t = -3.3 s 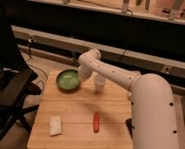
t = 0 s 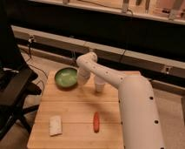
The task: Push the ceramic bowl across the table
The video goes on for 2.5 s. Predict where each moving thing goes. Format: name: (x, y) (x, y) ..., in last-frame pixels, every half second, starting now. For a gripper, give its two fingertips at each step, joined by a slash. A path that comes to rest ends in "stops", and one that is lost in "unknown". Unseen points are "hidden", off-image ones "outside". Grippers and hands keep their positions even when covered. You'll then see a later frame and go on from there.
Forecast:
green ceramic bowl: (67, 78) (67, 78) (67, 78) (64, 77) (62, 75) (60, 75)
robot's right gripper: (82, 85)/(81, 84) (81, 86)/(80, 85) (81, 85)/(80, 84) (76, 84)/(75, 83) (73, 83)/(72, 82) (73, 82)/(72, 81)

